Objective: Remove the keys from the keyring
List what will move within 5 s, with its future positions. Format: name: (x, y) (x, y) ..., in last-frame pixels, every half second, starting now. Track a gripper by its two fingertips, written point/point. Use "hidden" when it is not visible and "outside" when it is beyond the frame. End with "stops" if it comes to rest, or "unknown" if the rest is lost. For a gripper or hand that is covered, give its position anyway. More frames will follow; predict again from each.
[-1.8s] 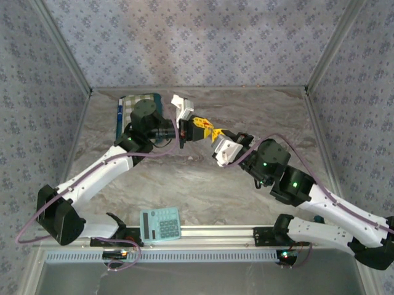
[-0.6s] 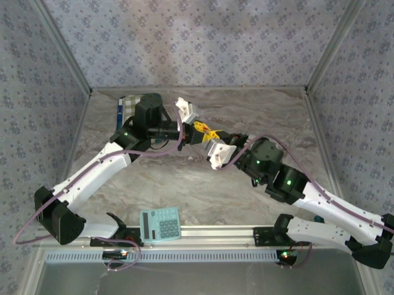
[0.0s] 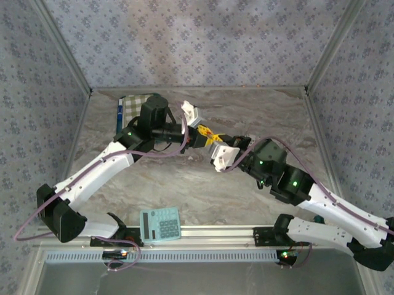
keyring with key and red tag: (210, 135) (210, 133) (212, 129) (216, 123) (219, 127) (214, 134) (209, 141) (207, 143) stops
robot's left gripper: (215, 139)/(215, 139) (215, 133)/(216, 139) (212, 126)/(216, 139) (218, 146)/(218, 162) (194, 129)/(199, 143) (196, 114)/(198, 125) (206, 126)/(201, 137) (213, 136)/(204, 150) (212, 139)/(205, 150) (207, 136)/(202, 146) (204, 129)/(201, 139)
robot's right gripper: (210, 139)/(210, 139) (211, 137)/(211, 137) (212, 137)/(212, 137) (216, 126)/(216, 125) (222, 132)/(222, 132) (215, 139)/(215, 139) (212, 140)/(212, 140) (210, 142)/(210, 142) (210, 144)/(210, 144) (210, 140)/(210, 140) (209, 140)/(208, 140)

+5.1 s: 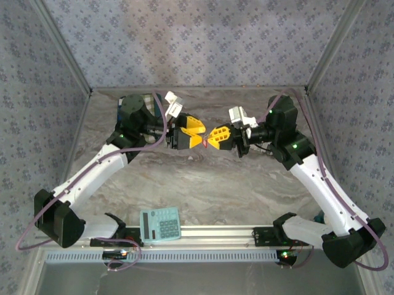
keyring with key and red tag: (206, 141) (206, 138) (207, 134) (213, 122) (217, 120) (215, 124) (206, 132) (201, 136) stops
robot's left gripper: (205, 130)/(202, 139) (205, 128)/(203, 137) (197, 120)/(197, 129) (173, 110)/(181, 116) (187, 129)/(194, 135) (192, 130)/(201, 138) (181, 123)/(188, 128) (186, 127)/(192, 134) (194, 136)/(197, 140) (185, 129)/(192, 141) (195, 138)/(203, 158)
robot's right gripper: (208, 140)/(208, 140) (208, 138)/(208, 138) (210, 134)/(210, 134) (213, 120)/(213, 120) (222, 114)/(222, 114) (218, 120)/(218, 120) (208, 132)/(208, 132) (202, 138)/(202, 138) stops

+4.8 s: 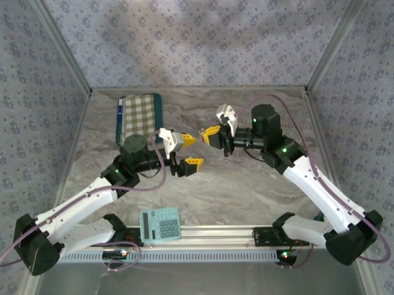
robot's left gripper: (196, 141)/(202, 159) (196, 139)/(204, 158) (196, 138)/(204, 157) (195, 138)/(203, 156) (196, 139)/(203, 154) (194, 135)/(202, 152) (194, 135)/(204, 152) (195, 135)/(204, 151) (194, 133)/(203, 148) (197, 134)/(204, 148) (198, 134)/(205, 147)

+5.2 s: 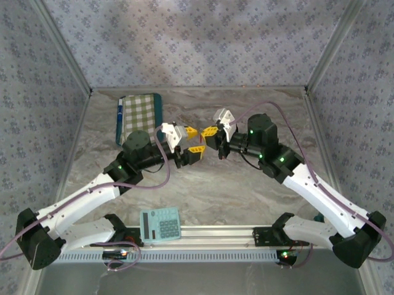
keyring with key and red tag: (201, 136) (205, 137) (208, 137) (205, 140) (203, 140) (201, 136) (201, 134) (200, 132) (197, 130) stops
robot's left gripper: (199, 134)/(206, 147) (198, 134)/(206, 150) (178, 114)/(186, 127) (195, 112)/(194, 120) (205, 123)/(201, 131) (203, 130)/(199, 138) (204, 132)/(202, 138) (204, 134)/(203, 134) (199, 127)/(199, 127) stops
robot's right gripper: (202, 134)/(202, 134) (207, 134)/(207, 134) (213, 139)/(213, 139) (208, 141)/(208, 141) (206, 139)/(206, 139) (204, 133)/(204, 133) (204, 131)/(203, 131) (203, 130)/(203, 130) (200, 124)/(200, 124) (203, 127)/(203, 127) (203, 122)/(203, 122)

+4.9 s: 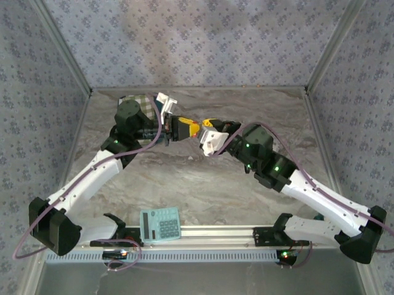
keyring with key and red tag: (197, 130) (198, 130) (196, 127) (195, 124) (195, 124) (188, 123) (198, 125) (199, 132) (199, 134) (199, 131) (195, 133)
robot's left gripper: (199, 128)/(199, 128) (199, 128)/(199, 128) (199, 127)/(199, 127) (199, 125)/(200, 128) (196, 120)/(200, 130) (198, 134)/(202, 149) (180, 125)/(184, 136) (196, 120)/(194, 128) (199, 125)/(198, 129) (199, 127)/(199, 128) (192, 119)/(192, 120)
robot's right gripper: (203, 123)/(203, 123) (203, 126)/(203, 126) (200, 126)/(200, 126) (200, 126)/(200, 125) (200, 124)/(200, 124) (198, 119)/(198, 119) (209, 120)/(210, 120) (205, 129)/(205, 129) (205, 129)/(205, 129) (206, 127)/(206, 127) (204, 132)/(205, 132)

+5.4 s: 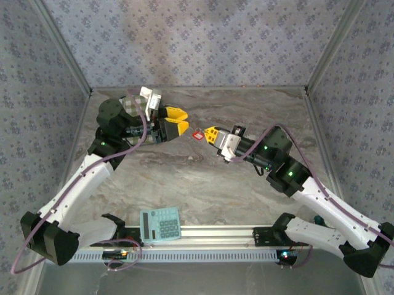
keyring with key and red tag: (198, 134) (197, 135) (195, 136) (197, 135) (195, 135) (194, 137) (197, 141) (197, 143) (197, 141) (197, 139) (199, 137)
robot's left gripper: (187, 116)/(188, 124) (198, 123)/(197, 134) (199, 128)/(199, 129) (195, 125)/(195, 125) (189, 114)/(189, 114) (190, 118)/(190, 127) (198, 128)/(197, 137) (199, 134)/(199, 136) (197, 130)/(197, 130) (192, 120)/(192, 120) (193, 126)/(193, 135)
robot's right gripper: (206, 132)/(206, 132) (204, 131)/(204, 131) (205, 131)/(205, 131) (204, 132)/(204, 131) (200, 139)/(200, 139) (205, 134)/(205, 134) (204, 138)/(204, 138) (203, 139)/(203, 139) (205, 136)/(205, 136) (200, 140)/(200, 140) (204, 134)/(204, 134)

